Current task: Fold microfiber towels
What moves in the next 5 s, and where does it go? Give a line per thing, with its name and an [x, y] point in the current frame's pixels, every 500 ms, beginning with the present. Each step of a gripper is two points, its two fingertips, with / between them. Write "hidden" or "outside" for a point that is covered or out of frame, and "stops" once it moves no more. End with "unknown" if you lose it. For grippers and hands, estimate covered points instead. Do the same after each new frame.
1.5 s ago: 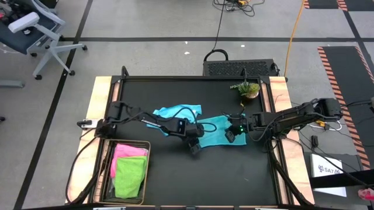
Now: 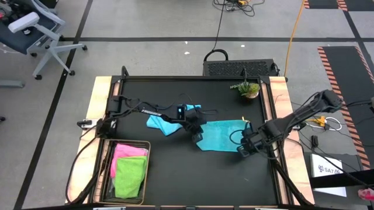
robot's left gripper: [203, 132]/[203, 133] [203, 132]/[203, 133] [203, 132]/[203, 133] [203, 132]/[203, 133] [203, 132]/[203, 133] [203, 132]/[203, 133] [204, 137]/[204, 138] [200, 145]/[199, 146] [203, 142]/[200, 149] [205, 142]/[202, 149] [205, 141]/[205, 141]
robot's right gripper: [247, 154]/[248, 154] [245, 155]/[250, 154] [243, 152]/[248, 151] [243, 148]/[247, 148] [243, 144]/[243, 144] [241, 136]/[241, 136] [240, 132]/[240, 132] stops

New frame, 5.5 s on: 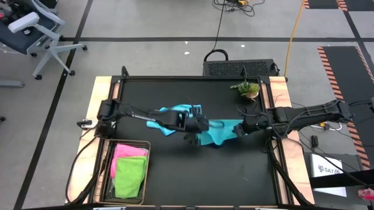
turquoise microfiber towel: [217, 131] [209, 107] [210, 103] [209, 117] [207, 133] [207, 131] [206, 127] [206, 125] [206, 125] [207, 124] [209, 122]
robot's left gripper: [204, 127]/[204, 127] [192, 84]/[192, 84] [188, 88]/[188, 88] [184, 127]/[184, 127] [181, 146]/[181, 146] [184, 142]/[184, 142] [185, 121]/[185, 122] [187, 116]/[188, 117] [186, 115]/[187, 116] [186, 104]/[188, 106] [189, 107]/[189, 108]
robot's right gripper: [232, 132]/[232, 132] [229, 97]/[229, 97] [236, 99]/[236, 99] [238, 130]/[238, 130] [233, 158]/[233, 158] [232, 155]/[232, 155] [230, 140]/[230, 140] [228, 127]/[228, 127] [230, 128]/[230, 128] [230, 126]/[230, 126] [232, 119]/[232, 119]

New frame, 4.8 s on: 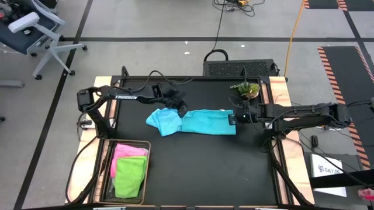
turquoise microfiber towel: [209, 122] [209, 122] [209, 122] [210, 126] [214, 134] [220, 142] [214, 136] [206, 129] [208, 137] [211, 143] [212, 144]
light blue microfiber towel: [171, 121] [171, 121] [171, 121] [172, 121] [176, 124] [181, 127] [175, 119] [167, 110] stops
robot's left gripper: [188, 105]/[189, 106] [190, 111]/[190, 112] [189, 125]/[189, 125] [189, 124]/[189, 124] [186, 125]/[186, 126] [182, 134]/[182, 134] [172, 123]/[172, 123] [171, 119]/[171, 119] [171, 119]/[171, 119] [164, 113]/[164, 113] [179, 118]/[179, 118]
robot's right gripper: [232, 119]/[232, 119] [231, 115]/[233, 114] [228, 126]/[229, 126] [225, 131]/[225, 131] [237, 153]/[237, 153] [242, 153]/[242, 153] [241, 152]/[241, 152] [227, 144]/[227, 144] [220, 149]/[220, 149] [229, 159]/[229, 159] [229, 157]/[229, 157]

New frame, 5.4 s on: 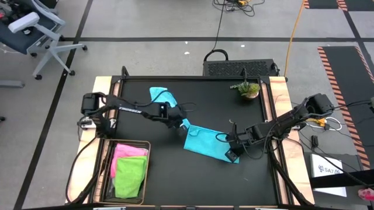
turquoise microfiber towel: [212, 144] [212, 144] [212, 144] [211, 143] [210, 141] [210, 139] [210, 139] [210, 139] [205, 140] stops
light blue microfiber towel: [168, 108] [165, 111] [162, 114] stops
robot's left gripper: [182, 122]/[182, 122] [176, 128]/[176, 128] [178, 129]/[178, 129] [189, 141]/[189, 141] [190, 135]/[190, 135] [187, 122]/[187, 122] [191, 123]/[191, 123] [189, 141]/[189, 141] [180, 145]/[180, 145] [180, 136]/[180, 136] [183, 125]/[183, 125]
robot's right gripper: [229, 157]/[229, 157] [229, 157]/[229, 157] [229, 157]/[229, 157] [226, 152]/[226, 152] [226, 152]/[226, 152] [227, 152]/[227, 152] [222, 150]/[222, 150] [219, 133]/[219, 133] [220, 132]/[220, 132] [225, 143]/[225, 143] [226, 150]/[226, 150]

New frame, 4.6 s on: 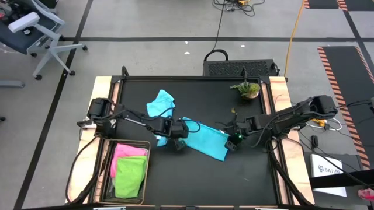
turquoise microfiber towel: [203, 139] [202, 140] [202, 141] [202, 140] [203, 139] [203, 139] [203, 139] [204, 139] [205, 135] [203, 126] [203, 126]
robot's left gripper: [180, 134]/[180, 134] [185, 123]/[185, 123] [186, 129]/[186, 129] [186, 130]/[186, 130] [193, 106]/[193, 106] [194, 104]/[194, 104] [185, 116]/[185, 116] [181, 131]/[181, 131] [185, 124]/[185, 124] [193, 100]/[193, 100] [196, 113]/[196, 113]
robot's right gripper: [225, 144]/[225, 144] [223, 151]/[223, 151] [215, 147]/[215, 147] [214, 143]/[214, 143] [214, 141]/[214, 141] [229, 148]/[229, 148] [221, 152]/[221, 152] [210, 143]/[210, 143] [210, 135]/[210, 135] [216, 136]/[216, 136] [223, 139]/[223, 139]

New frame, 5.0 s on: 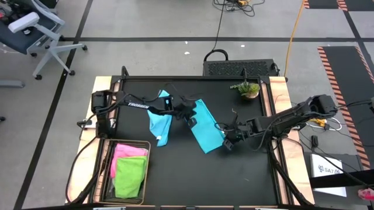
robot's left gripper: [196, 113]/[196, 113] [193, 124]/[193, 124] [190, 128]/[190, 128] [183, 106]/[183, 106] [183, 102]/[185, 103] [183, 100]/[186, 102] [183, 102]/[187, 105] [183, 104]/[187, 106] [185, 107]/[190, 109] [187, 105]/[191, 107] [191, 107]/[192, 107]
robot's right gripper: [223, 139]/[223, 139] [216, 147]/[216, 147] [203, 147]/[203, 147] [205, 120]/[205, 120] [203, 103]/[204, 101] [207, 102]/[208, 100] [204, 107]/[206, 103] [205, 105]/[207, 101] [206, 108]/[209, 104] [204, 106]/[207, 103] [206, 105]/[206, 105]

